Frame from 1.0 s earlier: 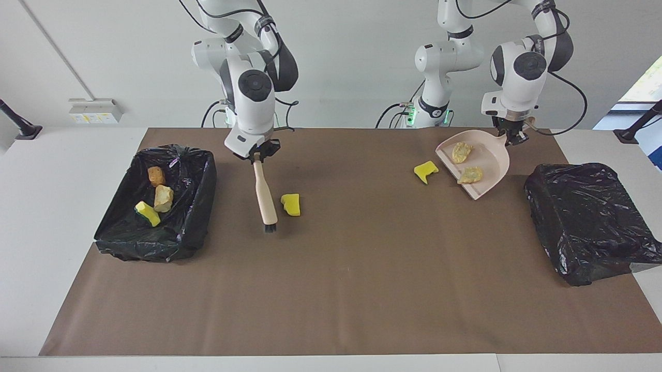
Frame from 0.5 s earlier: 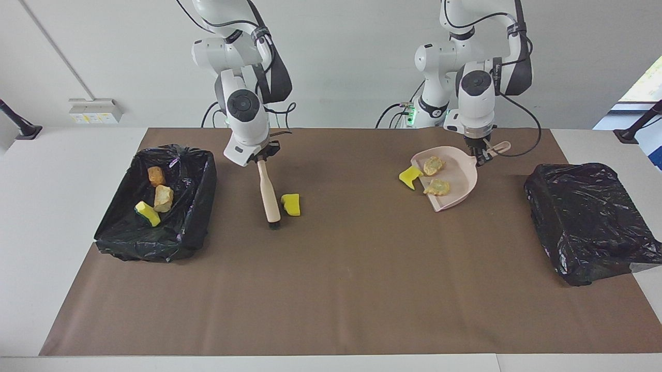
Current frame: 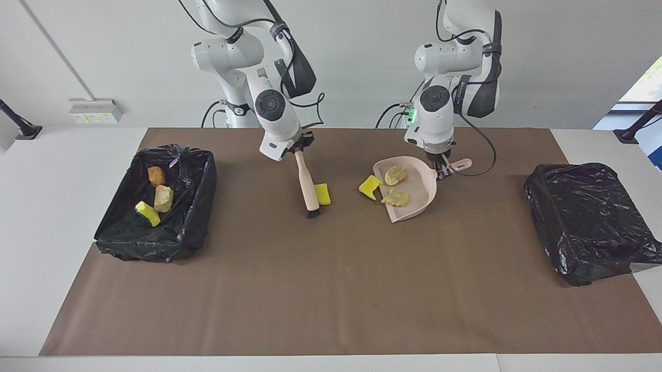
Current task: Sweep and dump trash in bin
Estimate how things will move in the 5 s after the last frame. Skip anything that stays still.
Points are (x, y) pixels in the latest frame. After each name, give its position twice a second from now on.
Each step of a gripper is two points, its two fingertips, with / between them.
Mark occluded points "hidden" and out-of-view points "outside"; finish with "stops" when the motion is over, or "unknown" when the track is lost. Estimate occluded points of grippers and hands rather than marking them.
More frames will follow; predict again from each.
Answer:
beige hand brush: (307, 184) (329, 176) (351, 168) (363, 162) (348, 157) (327, 152) (338, 147) (341, 148) (343, 152) (342, 157) (341, 160)
pink dustpan: (410, 186) (388, 183) (387, 184) (383, 184) (398, 183) (418, 181) (504, 171) (589, 178) (618, 193) (631, 187) (621, 181)
yellow-green sponge piece: (322, 193) (344, 189) (368, 177) (381, 175) (401, 174) (423, 173) (514, 161) (597, 165) (591, 184) (568, 191) (568, 192)
yellow-green sponge piece: (369, 187) (359, 185) (374, 176) (379, 173) (393, 172) (413, 171) (497, 161) (579, 167) (581, 193) (565, 207) (565, 208)
rounded tan food scrap: (394, 176) (375, 172) (382, 169) (387, 169) (401, 169) (419, 168) (505, 157) (590, 162) (614, 174) (584, 176) (559, 176)
elongated tan food scrap: (396, 197) (377, 194) (379, 193) (387, 194) (403, 195) (424, 195) (516, 185) (606, 191) (631, 207) (612, 216) (604, 220)
robot's left gripper: (437, 172)/(441, 179) (414, 167)/(418, 173) (414, 167)/(418, 174) (410, 171)/(414, 177) (411, 173)/(414, 180) (439, 174)/(443, 181) (529, 156)/(537, 163) (627, 154)/(637, 161) outside outside outside
robot's right gripper: (294, 152)/(301, 150) (317, 146)/(324, 144) (338, 139)/(345, 136) (354, 131)/(361, 128) (343, 121)/(350, 119) (320, 116)/(328, 115) (331, 113)/(339, 113) (341, 117)/(348, 117) (339, 125)/(345, 125) (337, 131)/(344, 130) (337, 135)/(343, 134)

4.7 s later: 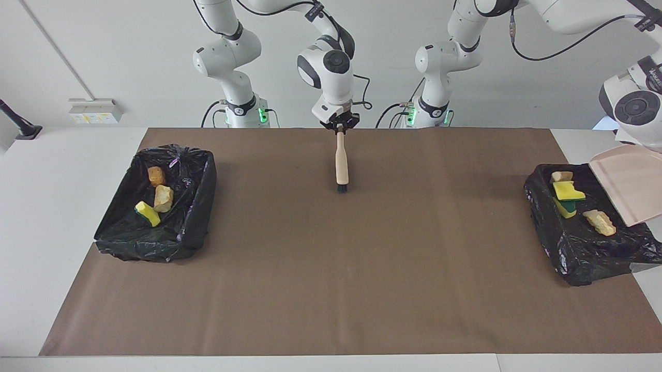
pink dustpan: (637, 183) (609, 179) (524, 189) (431, 202) (379, 217) (357, 235) (344, 248) stops
robot's left gripper: outside outside (561, 164)/(569, 172) (449, 172)/(458, 178) (385, 184)/(395, 186) (348, 211)/(358, 210) (337, 216)/(348, 216) (336, 218)/(359, 218) (389, 188)/(421, 185) (457, 156)/(492, 156) (511, 108)/(548, 110)
robot's right gripper: (337, 133)/(344, 133) (336, 136)/(343, 136) (332, 136)/(346, 135) (328, 133)/(353, 132) (304, 126)/(332, 125) (266, 126)/(297, 125) (231, 130)/(264, 129) (175, 137)/(210, 138) (154, 140)/(189, 142) (143, 109)/(180, 111) (147, 111)/(183, 112)

